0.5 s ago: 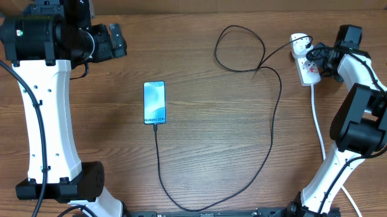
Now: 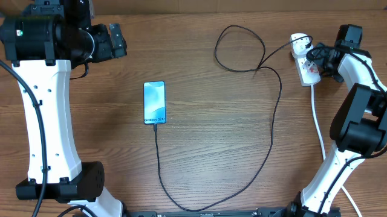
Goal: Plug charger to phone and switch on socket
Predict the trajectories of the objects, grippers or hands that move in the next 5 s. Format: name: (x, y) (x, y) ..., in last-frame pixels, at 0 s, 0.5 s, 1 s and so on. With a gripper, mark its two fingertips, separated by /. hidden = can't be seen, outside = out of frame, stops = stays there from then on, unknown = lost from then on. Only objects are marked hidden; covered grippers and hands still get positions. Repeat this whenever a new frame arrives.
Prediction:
robot's right gripper: (312, 57)/(334, 72) (310, 59)/(332, 74) (306, 58)/(329, 73) (330, 42)/(359, 60) (312, 72)/(344, 82) (304, 100)/(337, 108) (297, 103)/(333, 96) (272, 114)/(308, 92) (261, 126)/(295, 105) (256, 135)/(289, 115) (250, 138)/(279, 118)

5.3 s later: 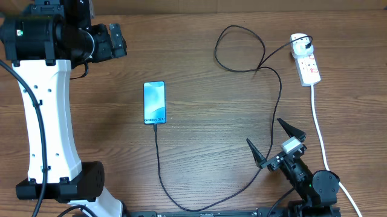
robot's left gripper: (87, 56)/(123, 46) (87, 56)/(123, 46) (81, 56)/(118, 47) (75, 54)/(113, 46) (78, 94)/(114, 86) (83, 108)/(120, 105) (92, 120)/(128, 121) (98, 126)/(132, 128) stops

